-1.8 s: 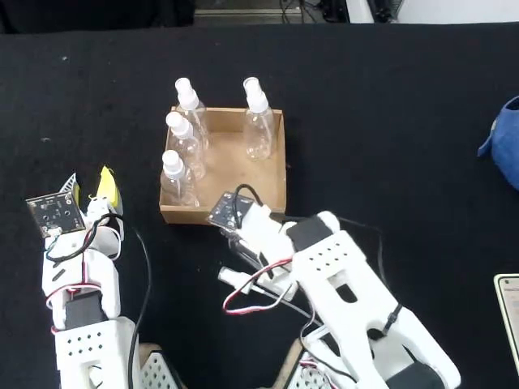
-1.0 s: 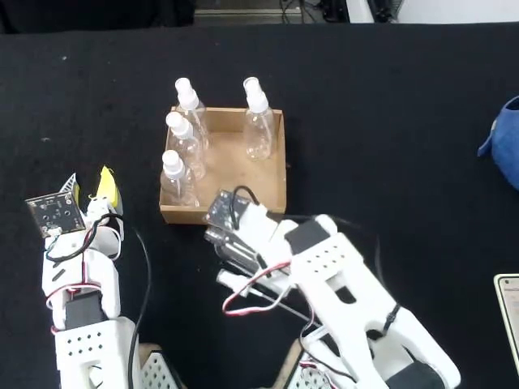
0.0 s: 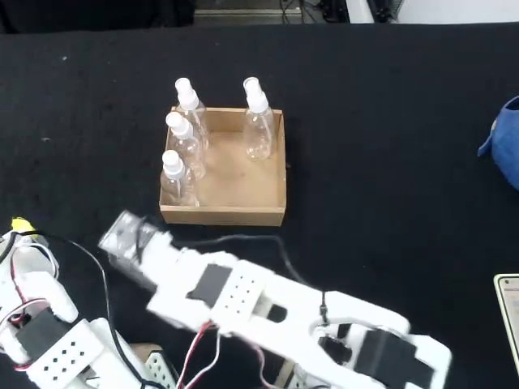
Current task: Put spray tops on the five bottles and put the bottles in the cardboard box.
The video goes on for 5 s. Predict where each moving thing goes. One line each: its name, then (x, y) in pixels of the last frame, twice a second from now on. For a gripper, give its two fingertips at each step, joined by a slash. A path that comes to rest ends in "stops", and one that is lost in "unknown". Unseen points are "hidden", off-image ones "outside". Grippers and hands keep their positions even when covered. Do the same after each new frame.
clear plastic bottle: (143, 274) (137, 276) (135, 276) (135, 276) (135, 276) (135, 276) (130, 273) (125, 269) (119, 266) (49, 251) (2, 263)
left gripper: (0, 234)/(14, 219) (5, 242)/(24, 227) (28, 248)/(53, 234) (65, 251)/(94, 239) (58, 256)/(109, 250) (99, 274)/(156, 271) (97, 269)/(150, 263) (95, 263)/(144, 256) (92, 258)/(138, 248) (24, 255)/(69, 246) (0, 274)/(41, 267)
right gripper: (139, 286)/(156, 259) (128, 288)/(155, 250) (176, 270)/(206, 238) (263, 237)/(294, 222) (259, 231)/(290, 216) stops

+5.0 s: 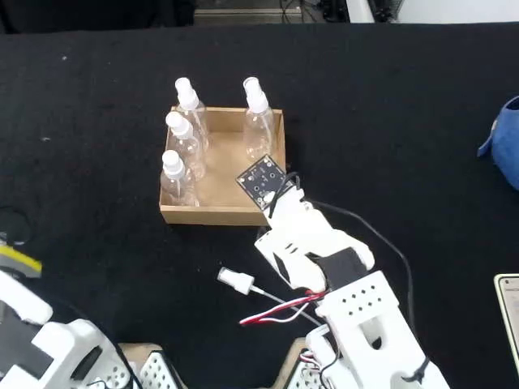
clear plastic bottle: (2, 263) (12, 268) (12, 267) (12, 265) (11, 257) (12, 249) (10, 247) (14, 239) (63, 197) (152, 160) (199, 175)
white spray top with tube: (250, 288) (250, 288) (250, 288) (250, 288) hidden hidden hidden (248, 268) (300, 186) (379, 122) (369, 71)
left gripper: (0, 274)/(41, 267) (0, 293)/(30, 296) (0, 296)/(32, 299) (0, 298)/(33, 302) (0, 285)/(33, 286) (0, 276)/(36, 275) (0, 274)/(35, 272) (3, 264)/(39, 262) (41, 210)/(89, 216) (137, 157)/(190, 181) (182, 165)/(230, 189)
right gripper: (259, 231)/(290, 216) (259, 231)/(290, 216) (259, 231)/(290, 216) (259, 231)/(290, 216) (241, 268)/(263, 248) (232, 291)/(244, 272) (228, 288)/(240, 271) (232, 270)/(246, 255) (284, 190)/(311, 179) (353, 111)/(401, 113) (335, 60)/(393, 60)

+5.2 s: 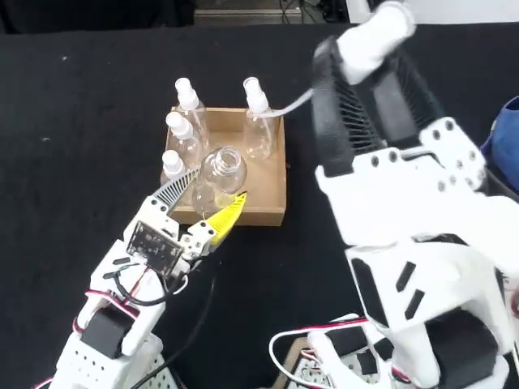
clear plastic bottle: (218, 182) (221, 181) (221, 178) (221, 178) (221, 179) (223, 183) (224, 184) (225, 184) (225, 183) (236, 191) (257, 171)
white spray top with tube: (365, 51) (287, 66) (289, 67) (281, 63) (260, 53) (223, 97) (216, 155) (222, 156) (223, 155) (238, 165) (260, 143)
left gripper: (200, 169)/(247, 192) (200, 171)/(251, 190) (197, 168)/(255, 183) (197, 168)/(255, 183) (198, 168)/(254, 185) (202, 171)/(252, 190) (205, 170)/(253, 190) (206, 169)/(254, 190) (206, 169)/(254, 190) (217, 177)/(262, 206) (226, 192)/(272, 227)
right gripper: (328, 39)/(389, 39) (260, 59)/(312, 53) (261, 61)/(314, 53) (253, 59)/(305, 50) (234, 50)/(282, 35) (197, 95)/(239, 73) (184, 156)/(229, 111) (217, 207)/(256, 164) (212, 198)/(272, 152) (209, 199)/(263, 154) (231, 173)/(282, 142)

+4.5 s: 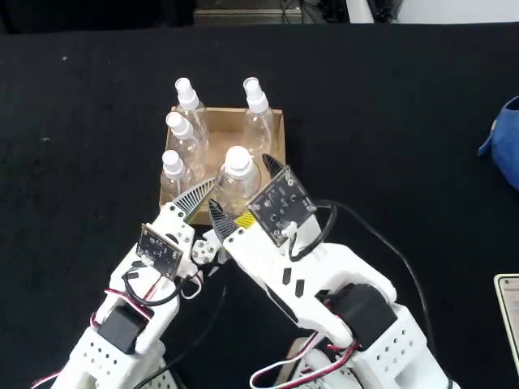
clear plastic bottle: (236, 191) (257, 171) (278, 151) (282, 152) (275, 165) (272, 174) (276, 175) (280, 176) (279, 177) (275, 181) (273, 183)
white spray top with tube: (238, 165) (260, 143) (281, 121) (285, 122) (277, 139) (274, 149) (279, 150) (284, 151) (282, 153) (274, 158) (270, 160)
left gripper: (217, 177)/(262, 206) (226, 192)/(272, 227) (236, 207)/(282, 248) (242, 218)/(282, 255) (245, 226)/(274, 253) (247, 231)/(270, 251) stops
right gripper: (209, 199)/(263, 154) (231, 173)/(282, 142) (252, 147)/(301, 131) (258, 145)/(304, 136) (253, 161)/(296, 153) (252, 171)/(293, 164) (255, 173)/(295, 165) (257, 175)/(297, 167) (256, 176)/(298, 167) (252, 176)/(298, 168) (259, 177)/(307, 170)

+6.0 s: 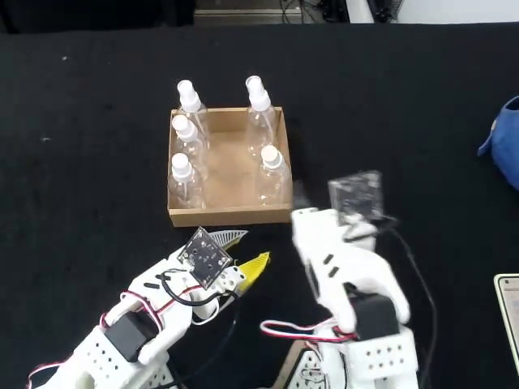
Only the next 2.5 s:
left gripper: (247, 231)/(270, 251) (168, 202)/(200, 219) (71, 229)/(91, 226) (115, 255)/(133, 254) (130, 269)/(147, 271) (131, 269)/(148, 271)
right gripper: (297, 182)/(350, 180) (359, 203)/(404, 209) (365, 241)/(388, 243) (370, 251)/(383, 253) stops

